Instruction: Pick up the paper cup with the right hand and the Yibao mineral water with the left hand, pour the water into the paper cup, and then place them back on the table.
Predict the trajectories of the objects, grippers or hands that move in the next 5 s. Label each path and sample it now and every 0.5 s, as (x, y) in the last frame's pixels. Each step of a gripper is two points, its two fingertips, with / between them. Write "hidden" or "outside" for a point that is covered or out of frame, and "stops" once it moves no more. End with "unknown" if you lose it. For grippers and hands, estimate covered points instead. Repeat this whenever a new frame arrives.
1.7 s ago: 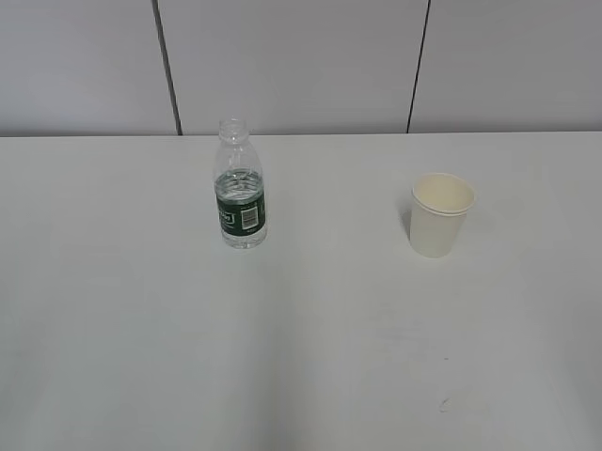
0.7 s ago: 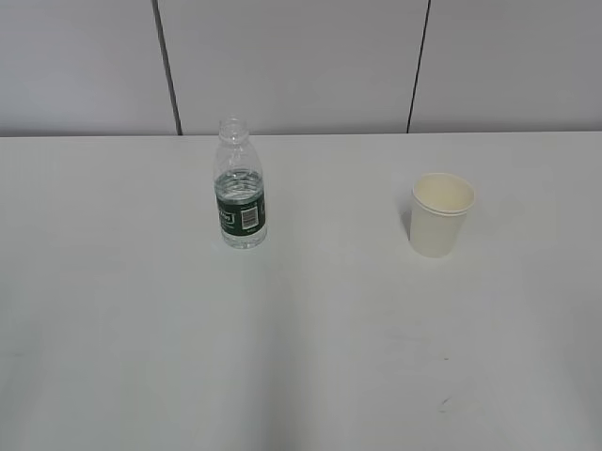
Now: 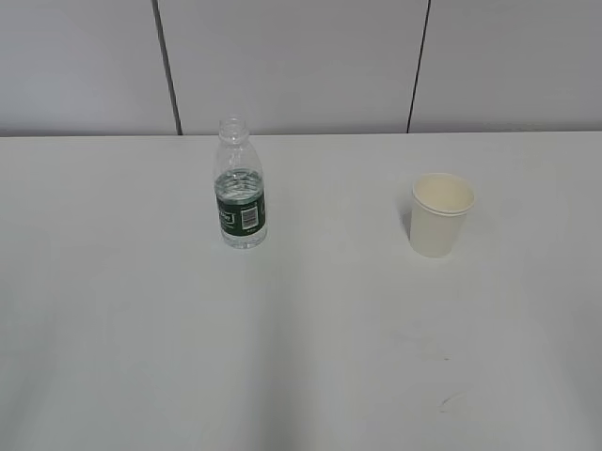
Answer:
robot's left gripper: outside outside outside outside outside outside outside/(0, 109) (4, 128)/(57, 128) (67, 172)/(116, 178) (84, 158)/(132, 169) (84, 158)/(132, 169)
robot's right gripper: outside outside outside outside outside outside outside (595, 138)/outside (528, 211)/(577, 206) (480, 246)/(521, 238) (476, 254)/(517, 246)

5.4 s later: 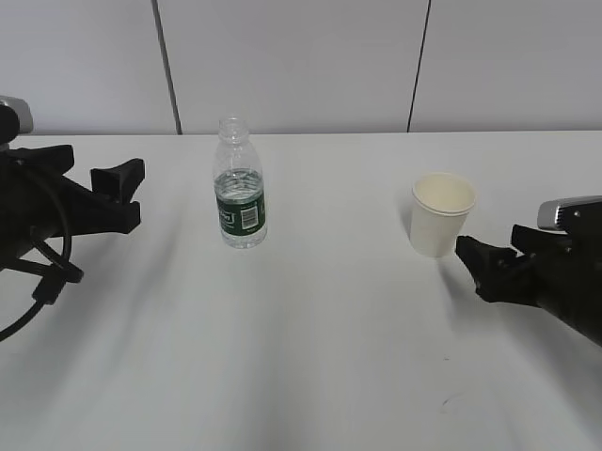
white paper cup: (440, 214) (440, 214) (440, 214) (439, 212) (437, 211) (435, 211) (432, 212) (423, 216) (415, 221) (409, 224) (409, 224)
robot's left gripper: (84, 158)/(133, 169) (84, 158)/(133, 169) (84, 158)/(133, 169) (84, 158)/(133, 169) (84, 158)/(133, 169) (89, 168)/(136, 179) (103, 170)/(149, 185) (146, 190)/(188, 210) (190, 195)/(231, 215) (214, 184)/(252, 201) (228, 182)/(264, 197)
robot's right gripper: (463, 246)/(512, 236) (447, 239)/(493, 230) (429, 238)/(472, 228) (416, 230)/(456, 220) (413, 224)/(452, 213) (410, 223)/(447, 212) (412, 222)/(443, 213) (403, 226)/(433, 214) (391, 235)/(418, 220) stops

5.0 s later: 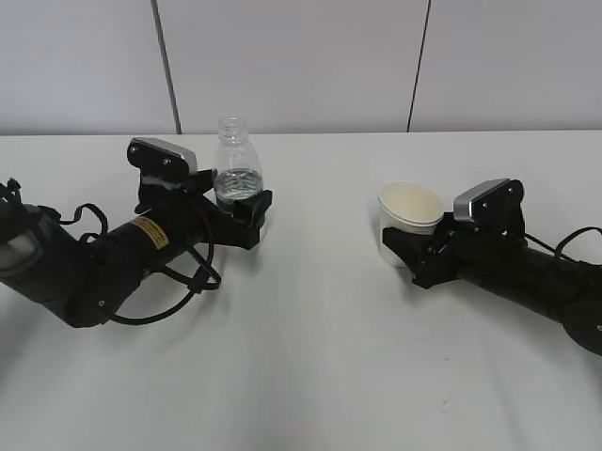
clear water bottle with green label: (239, 188) (238, 188) (238, 186) (239, 182) (233, 174) (223, 165) (211, 167) (196, 165) (191, 159) (186, 154) (183, 158)
white paper cup: (409, 224) (409, 224) (388, 231) (359, 238) (344, 236) (333, 231) (306, 225) (278, 225) stops
robot's left gripper: (228, 182)/(264, 197) (238, 193)/(264, 205) (240, 193)/(261, 203) (242, 195)/(262, 208) (233, 177)/(252, 196) (212, 167)/(229, 190) (201, 172)/(214, 198) (185, 162)/(196, 190) (176, 148)/(184, 178) (172, 146)/(177, 177) (170, 146)/(172, 178)
robot's right gripper: (390, 236)/(417, 220) (389, 237)/(416, 221) (377, 247)/(401, 228) (335, 254)/(355, 231) (330, 259)/(349, 237) (319, 247)/(335, 225) (290, 242)/(304, 218) (267, 242)/(281, 217) (268, 243)/(282, 218) (268, 239)/(282, 214) (268, 238)/(282, 213)

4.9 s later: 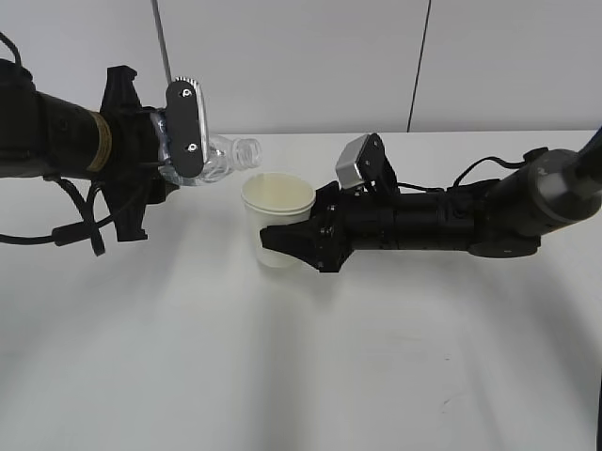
white paper cup: (278, 219) (278, 231) (277, 237) (277, 240) stops
robot's left gripper: (170, 146)/(173, 178) (173, 147)/(172, 179) (168, 145)/(165, 176) (166, 143)/(162, 174) (166, 141)/(161, 172) stops
robot's right gripper: (268, 237)/(282, 212) (269, 246)/(282, 221) (269, 255)/(282, 229) (269, 256)/(282, 230) (270, 258)/(282, 232) stops

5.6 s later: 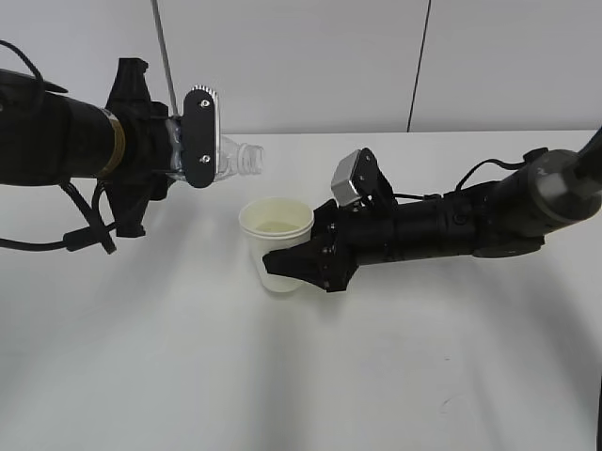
clear water bottle with green label: (187, 154) (187, 147) (187, 140) (182, 127) (173, 115) (167, 108) (171, 113) (167, 120) (162, 131) (167, 156) (167, 161)
white paper cup: (277, 244) (286, 232) (296, 219) (307, 207) (331, 185) (376, 167) (402, 161) (406, 156) (408, 154) (410, 160) (413, 165)
robot's left gripper: (170, 137)/(170, 169) (169, 145)/(182, 174) (179, 154)/(200, 175) (170, 135)/(194, 150) (169, 130)/(192, 143) (166, 120)/(189, 131) (174, 133)/(196, 142) (162, 126)/(183, 132) (169, 142)/(188, 147) (171, 166)/(190, 171) (172, 171)/(191, 177)
robot's right gripper: (271, 261)/(282, 235) (272, 242)/(288, 220) (281, 229)/(301, 210) (290, 217)/(313, 201) (309, 195)/(335, 182) (359, 170)/(388, 165) (380, 168)/(410, 163) (386, 168)/(417, 164) (386, 156)/(416, 151) (389, 165)/(420, 162) (392, 165)/(423, 164)

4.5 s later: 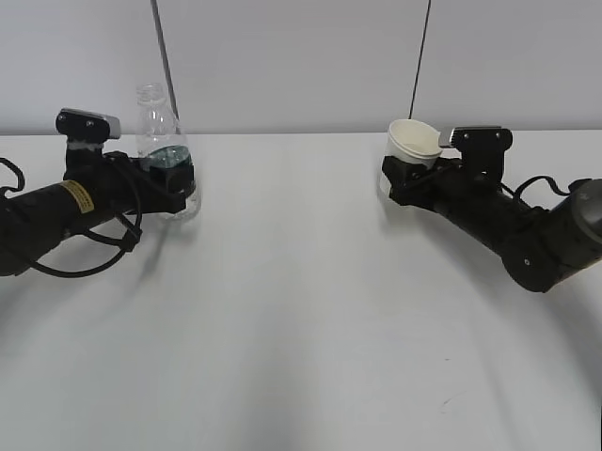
white paper cup: (410, 160) (412, 164) (409, 174) (407, 176) (407, 177) (406, 178) (409, 178) stops
robot's right gripper: (389, 164)/(420, 162) (392, 165)/(423, 163) (390, 180)/(421, 178) (388, 183)/(418, 179) (386, 184)/(419, 179) (384, 188)/(420, 182) (391, 191)/(426, 186) (392, 196)/(427, 191) (394, 201)/(430, 196) (403, 210)/(442, 205) (417, 200)/(458, 194)

